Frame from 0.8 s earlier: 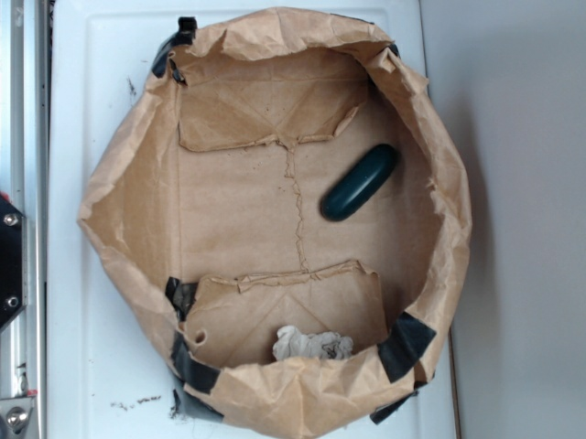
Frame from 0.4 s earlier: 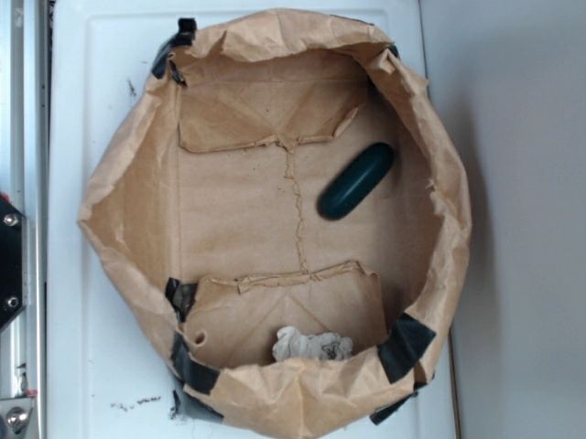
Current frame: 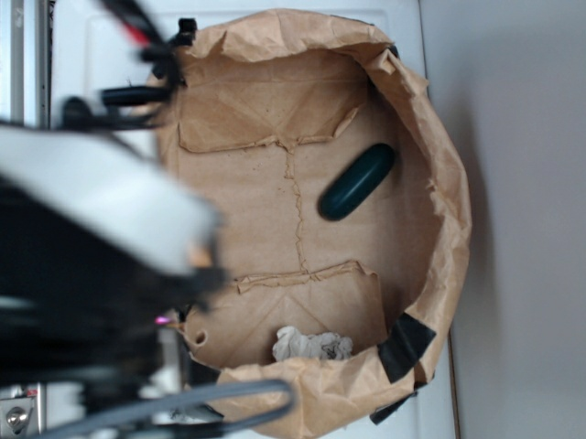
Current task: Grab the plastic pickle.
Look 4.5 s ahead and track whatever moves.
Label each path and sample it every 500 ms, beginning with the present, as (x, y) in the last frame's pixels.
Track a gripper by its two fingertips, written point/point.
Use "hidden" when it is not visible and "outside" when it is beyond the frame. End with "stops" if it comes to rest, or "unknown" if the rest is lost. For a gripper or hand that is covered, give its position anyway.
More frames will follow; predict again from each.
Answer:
dark green plastic pickle: (356, 181) (356, 181) (356, 181) hidden hidden (354, 175) (350, 165) (341, 159) (309, 169) (247, 165)
black robot gripper: (142, 261)/(137, 380) (193, 226)/(188, 345) (252, 174)/(249, 284) (304, 143)/(309, 235) (328, 141)/(352, 214) (332, 138)/(364, 196) (339, 140)/(365, 188) (338, 144)/(359, 183) (307, 153)/(325, 193) (242, 148)/(254, 192)

